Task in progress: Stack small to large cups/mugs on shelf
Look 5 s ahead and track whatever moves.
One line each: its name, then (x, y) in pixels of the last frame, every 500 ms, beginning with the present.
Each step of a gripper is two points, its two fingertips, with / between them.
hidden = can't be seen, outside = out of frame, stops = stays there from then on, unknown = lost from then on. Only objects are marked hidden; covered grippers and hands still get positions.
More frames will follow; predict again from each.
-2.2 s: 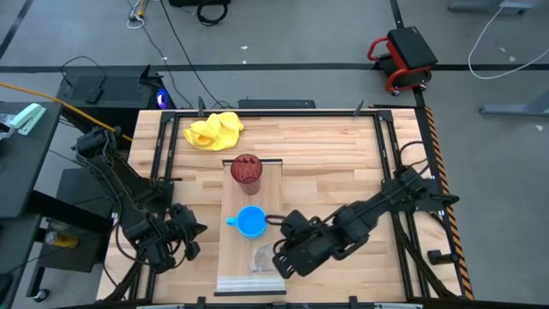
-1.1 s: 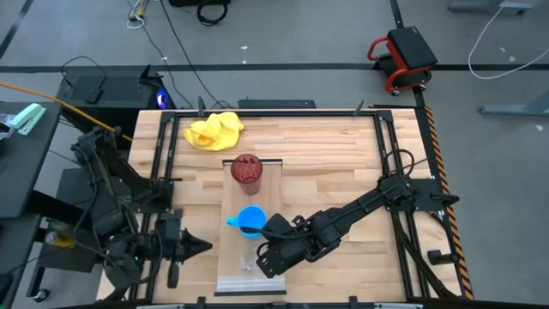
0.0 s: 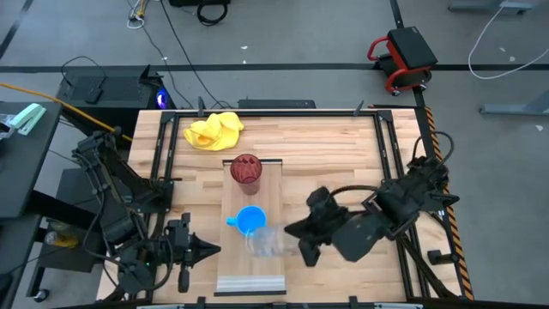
clear plastic mug: (265, 242) (258, 264) (260, 264) (261, 263) (263, 262) stops
robot's left gripper: (221, 249)/(221, 249) (220, 251)/(220, 252) (220, 255)/(220, 257) (220, 255)/(220, 256) (220, 255)/(220, 256) (231, 264)/(231, 266) (235, 265)/(235, 268) (236, 265)/(236, 267) (239, 260)/(239, 261) (243, 254)/(243, 254) (250, 254)/(251, 255)
robot's right gripper: (287, 233)/(287, 233) (274, 254)/(274, 254) (278, 249)/(278, 249) (279, 253)/(279, 253) (278, 250)/(278, 250) (276, 248)/(276, 248) (274, 252)/(277, 248) (271, 255)/(274, 249) (295, 242)/(297, 237) (328, 231)/(331, 226) (344, 234)/(347, 230)

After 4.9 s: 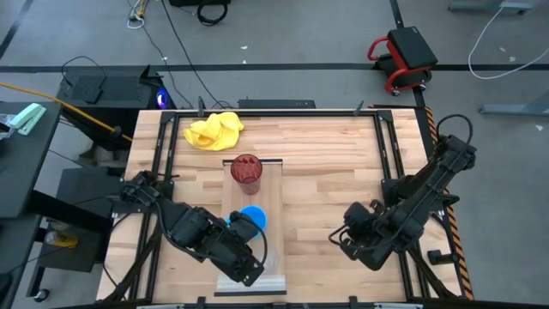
robot's right gripper: (346, 230)/(350, 225) (343, 237)/(346, 233) (342, 237)/(345, 233) (342, 237)/(345, 233) (341, 238)/(344, 234) (341, 238)/(344, 234) (341, 238)/(344, 234) stops

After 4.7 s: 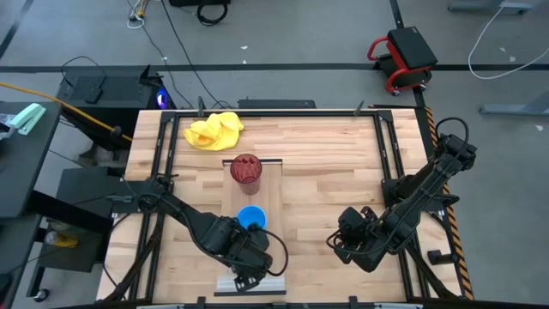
robot's left gripper: (244, 256)/(245, 260) (243, 256)/(245, 261) (233, 253)/(234, 257) (219, 226)/(219, 232) (200, 228)/(200, 232) (178, 210)/(178, 212) (166, 201)/(165, 204) (148, 208)/(147, 211) (159, 180)/(158, 182) (145, 174)/(143, 176) (135, 180)/(132, 182)
robot's right gripper: (337, 237)/(340, 232) (337, 237)/(340, 232) (337, 237)/(340, 233) (334, 241)/(337, 237) (330, 248)/(332, 243) (330, 249)/(332, 245) (346, 230)/(343, 223) (402, 226)/(393, 218) (405, 179)/(396, 174) (390, 153)/(383, 148) (383, 157)/(375, 153)

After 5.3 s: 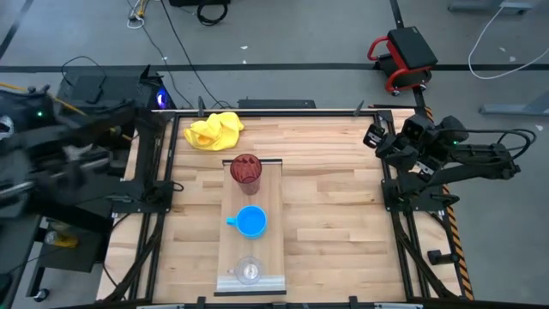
robot's left gripper: (77, 206)/(75, 207) outside outside (54, 275)/(52, 275) (102, 234)/(100, 234) (102, 218)/(99, 220) (57, 218)/(55, 218) (58, 225)/(57, 226) (111, 232)/(109, 232) (134, 235)/(132, 236) (150, 237)/(148, 237)
robot's right gripper: (383, 159)/(376, 154) (385, 161)/(377, 156) (396, 156)/(388, 152) (397, 156)/(389, 152) (391, 150)/(383, 145) (417, 156)/(409, 150) (471, 159)/(464, 152) (451, 159)/(445, 153) (408, 166)/(402, 161) (395, 168)/(389, 164) (356, 180)/(352, 176)

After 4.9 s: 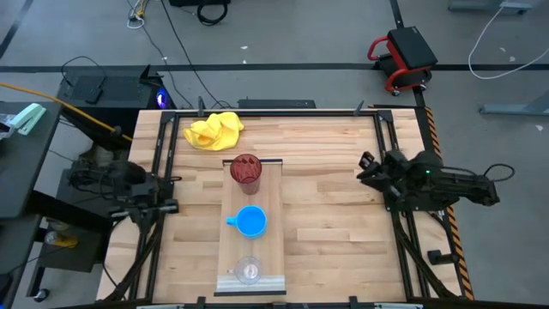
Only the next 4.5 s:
robot's left gripper: (143, 237)/(141, 237) (178, 230)/(176, 231) (212, 189)/(212, 191) stops
robot's right gripper: (362, 179)/(358, 175) (349, 181)/(347, 177) stops

